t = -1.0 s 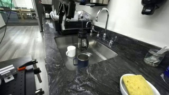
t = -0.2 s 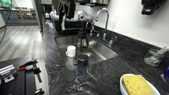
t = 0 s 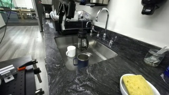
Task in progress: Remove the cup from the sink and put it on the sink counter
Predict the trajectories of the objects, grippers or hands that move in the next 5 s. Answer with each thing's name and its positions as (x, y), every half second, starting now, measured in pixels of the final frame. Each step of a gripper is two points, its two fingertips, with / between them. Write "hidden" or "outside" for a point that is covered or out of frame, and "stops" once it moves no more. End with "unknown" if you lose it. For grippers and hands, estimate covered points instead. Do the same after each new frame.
dark blue metal mug: (82, 61) (82, 61) (82, 61) (82, 61) (82, 61) (82, 61) (82, 61) (82, 60) (83, 57) (84, 54) (87, 49)
black robot gripper: (68, 21)/(60, 23) (69, 23)/(64, 25) (72, 37)/(69, 33) (74, 46)/(71, 41) (74, 55)/(73, 48) (75, 60)/(74, 53) (75, 63)/(74, 56) (76, 63)/(75, 57) (76, 58)/(75, 54) (76, 54)/(75, 51) (77, 48)/(77, 46)

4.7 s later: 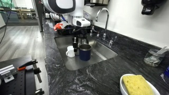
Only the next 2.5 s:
dark blue metal mug: (84, 52) (90, 46) (92, 57) (93, 72) (93, 74) (93, 74)
black robot gripper: (76, 52)/(75, 50) (78, 44)/(78, 43) (78, 52)/(79, 51) (78, 63)/(79, 62) (76, 66)/(82, 60) (73, 60)/(85, 52)

